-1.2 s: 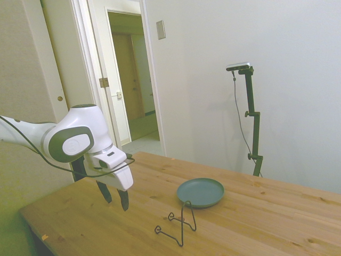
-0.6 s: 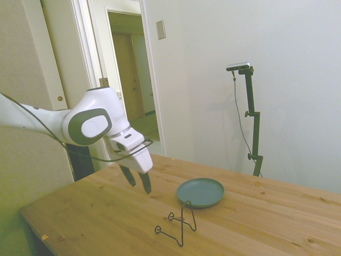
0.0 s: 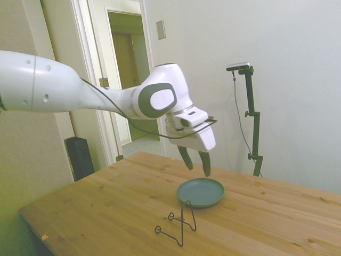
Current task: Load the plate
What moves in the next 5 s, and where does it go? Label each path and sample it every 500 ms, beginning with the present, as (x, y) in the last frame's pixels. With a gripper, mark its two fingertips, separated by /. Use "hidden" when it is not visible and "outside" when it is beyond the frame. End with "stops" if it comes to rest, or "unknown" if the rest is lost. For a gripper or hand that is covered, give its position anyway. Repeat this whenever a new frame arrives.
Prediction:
teal plate: (200, 193) (200, 193) (200, 193) (200, 193) (200, 193) (200, 193) (200, 193) (198, 191) (197, 189) (194, 185) (183, 176)
gripper: (207, 173)/(192, 168) (237, 182)/(219, 175) (237, 194)/(220, 184) (232, 206)/(215, 194) (221, 207)/(206, 194) (215, 204)/(202, 190) (216, 205)/(205, 193) (217, 205)/(211, 198) (214, 201)/(213, 200) (209, 188)/(209, 188) (195, 158)/(195, 158)

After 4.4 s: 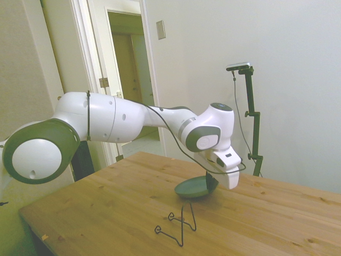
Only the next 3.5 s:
teal plate: (196, 187) (185, 178) (174, 169) (169, 171) (172, 189) (175, 202) (175, 205) (175, 207)
gripper: (211, 193)/(211, 193) (196, 164)/(196, 164) (186, 151)/(186, 151) (174, 152)/(174, 152) (178, 167)/(178, 167) (179, 179)/(179, 179) (181, 183)/(181, 183) (181, 188)/(181, 188)

